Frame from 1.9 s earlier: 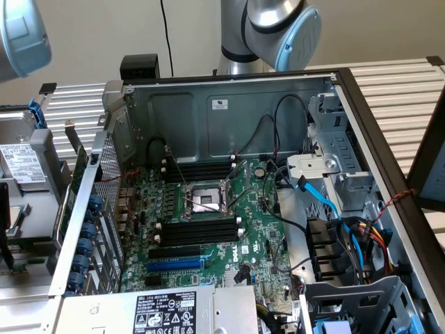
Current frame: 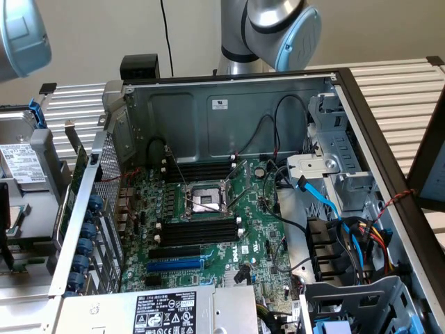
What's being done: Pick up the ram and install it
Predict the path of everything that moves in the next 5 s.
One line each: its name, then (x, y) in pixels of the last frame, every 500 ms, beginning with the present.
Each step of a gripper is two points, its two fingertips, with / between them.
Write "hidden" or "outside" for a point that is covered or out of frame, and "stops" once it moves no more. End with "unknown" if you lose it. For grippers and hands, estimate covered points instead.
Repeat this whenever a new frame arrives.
green RAM stick: (8, 266) (8, 266) (8, 266) (7, 264) (6, 263) (6, 262) (5, 260) (4, 259) stops
black robot gripper: (11, 269)/(13, 264) (11, 268)/(13, 263) (11, 268)/(13, 263) (11, 267)/(12, 262) (10, 266)/(12, 261) (10, 265)/(11, 260) (9, 264)/(11, 259) (9, 263)/(10, 258) (8, 262)/(9, 257) stops

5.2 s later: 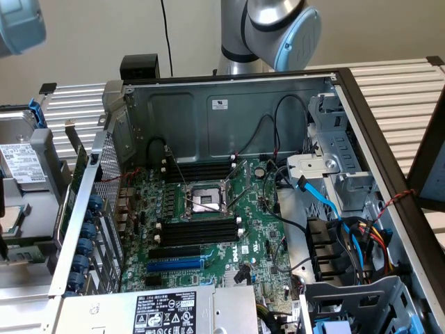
green RAM stick: (3, 255) (3, 254) (2, 253) (2, 252) (1, 251) (1, 250) (1, 249) (1, 247) (0, 246) (0, 243) (0, 237)
black robot gripper: (7, 259)/(8, 254) (6, 258)/(7, 253) (5, 256)/(7, 251) (5, 255)/(6, 250) (4, 254)/(5, 249) (3, 252)/(4, 247) (2, 250)/(3, 245) (1, 249)/(2, 244) (0, 247)/(1, 243) outside outside

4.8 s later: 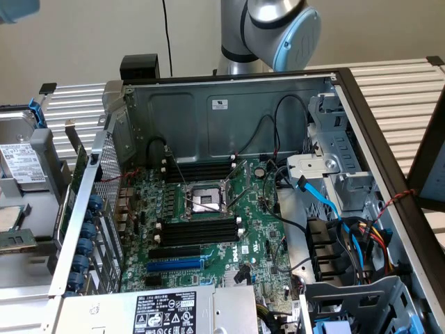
green RAM stick: (0, 241) (0, 232) (0, 223) (0, 215) (0, 207) (0, 202) (0, 197) (0, 185) hidden hidden hidden

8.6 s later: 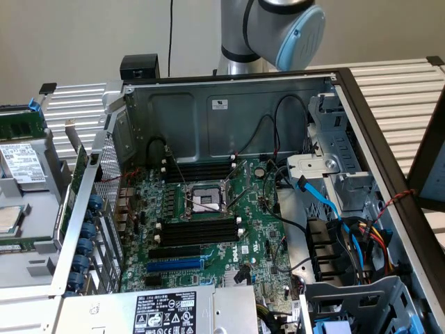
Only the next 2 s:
green RAM stick: (0, 127) (5, 127) (9, 127) (14, 127) (18, 127)

